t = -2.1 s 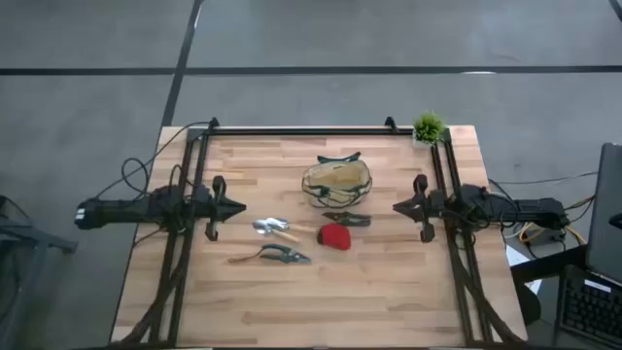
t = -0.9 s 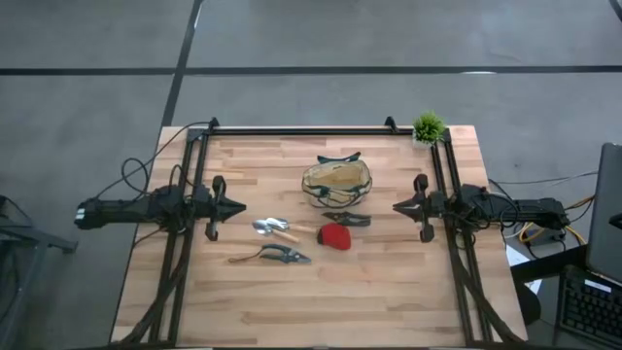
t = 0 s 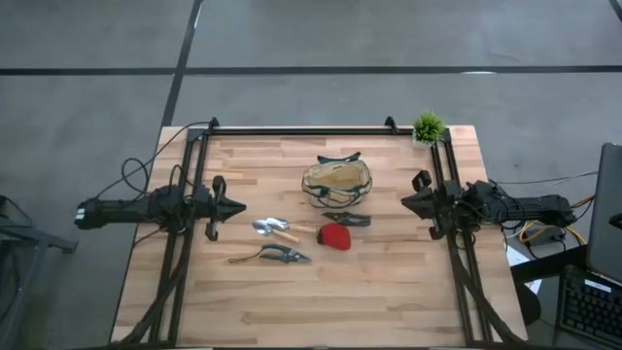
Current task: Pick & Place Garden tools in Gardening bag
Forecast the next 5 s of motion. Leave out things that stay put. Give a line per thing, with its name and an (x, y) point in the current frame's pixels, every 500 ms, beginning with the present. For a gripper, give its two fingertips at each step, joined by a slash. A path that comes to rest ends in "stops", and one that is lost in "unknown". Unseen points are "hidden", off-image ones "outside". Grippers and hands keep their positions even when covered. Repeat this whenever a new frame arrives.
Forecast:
red folded gloves: (334, 236) (334, 236) (334, 236) (334, 236) (334, 236) (332, 210) (331, 184) (330, 169) (332, 172) (332, 175) (332, 179)
robot's right gripper: (400, 203)/(399, 202) (371, 204)/(371, 203) (342, 230)/(342, 228) (334, 244)/(334, 232) (335, 244)/(335, 235) (334, 240)/(334, 240) (331, 195)/(331, 195) (334, 173)/(334, 173) (335, 176)/(335, 176) (337, 179)/(337, 171) (340, 194)/(340, 181)

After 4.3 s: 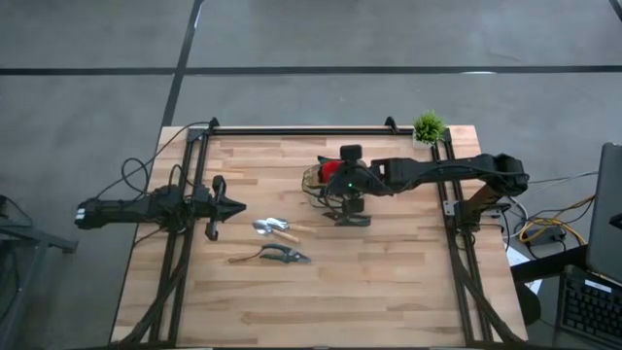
red folded gloves: (332, 173) (332, 177) (332, 181) stops
black pruning shears: (349, 220) (349, 220) (349, 220) (349, 220) (349, 220) (350, 221) (359, 222) (360, 244) (353, 248) (346, 236) (343, 233)
robot's right gripper: (337, 178)/(337, 174) (337, 185)/(337, 173) (352, 213)/(351, 200) (362, 229)/(362, 217) (365, 232)/(365, 221) (365, 240)/(365, 232) (377, 231)/(377, 229) (374, 249)/(374, 247) (369, 251)/(369, 250) (366, 242)/(366, 240) (357, 240)/(358, 239)

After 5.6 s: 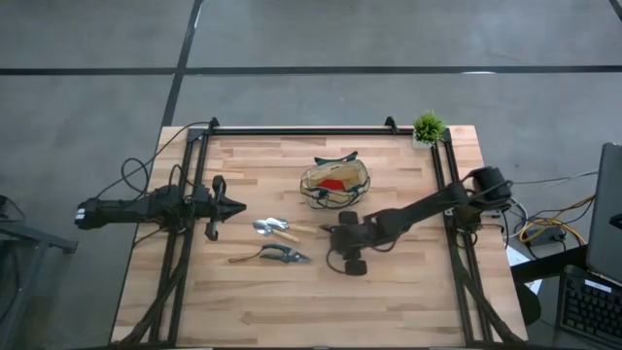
black pruning shears: (343, 232) (343, 232) (346, 232) (353, 231) (359, 231) (367, 210) (379, 185) (377, 169) (371, 171) (365, 161) (364, 161)
robot's right gripper: (337, 253)/(336, 245) (335, 253)/(334, 248) (338, 246)/(337, 246) (339, 234)/(339, 234) (357, 209)/(357, 209) (370, 183)/(370, 183) (383, 151)/(383, 150) (385, 136)/(385, 136) (367, 138)/(367, 138) (370, 131)/(370, 131) (368, 132)/(368, 132)

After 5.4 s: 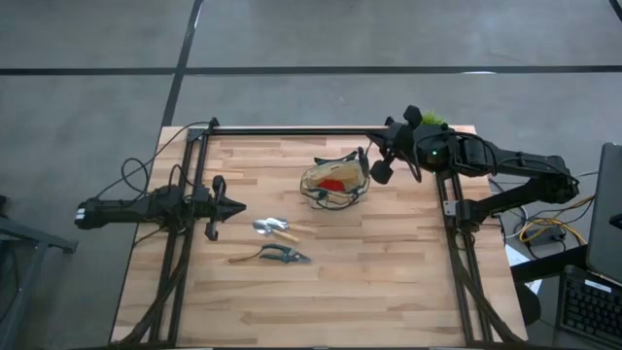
robot's right gripper: (368, 135)/(368, 135) (368, 143)/(368, 143) (376, 148)/(377, 148) (372, 161)/(372, 160) (369, 170)/(369, 170) (359, 177)/(361, 172) (334, 205)/(335, 195) (327, 212)/(327, 204) (331, 212)/(331, 209) (333, 213)/(333, 213) (351, 213)/(351, 213)

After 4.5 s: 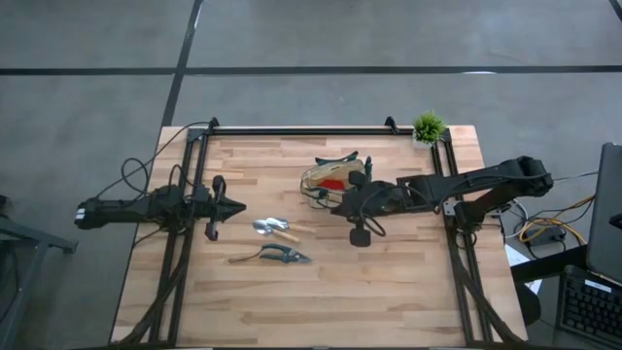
robot's left gripper: (247, 209)/(247, 210) (247, 209)/(247, 210) (247, 209)/(247, 210) (245, 205)/(244, 206) (243, 199)/(242, 200) (255, 217)/(253, 225) (249, 241)/(249, 249) (245, 249)/(247, 257) (246, 251)/(248, 259) (240, 259)/(241, 267) (242, 257)/(243, 261)
robot's right gripper: (333, 213)/(333, 213) (351, 213)/(351, 213) (386, 209)/(386, 209) (392, 217)/(392, 217) (398, 225)/(398, 224) stops

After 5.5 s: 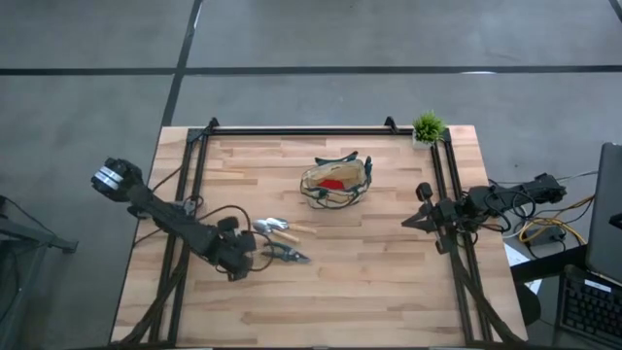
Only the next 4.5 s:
teal garden snips: (285, 254) (285, 226) (285, 198) (293, 179) (302, 178) (309, 181) (315, 189) stops
robot's left gripper: (245, 251)/(245, 251) (251, 229)/(251, 229) (261, 184)/(261, 184) (278, 152)/(278, 152) (298, 156)/(298, 156) (304, 156)/(304, 156) (310, 170)/(310, 170) (305, 175)/(305, 175) (309, 177)/(309, 177) (311, 176)/(311, 176)

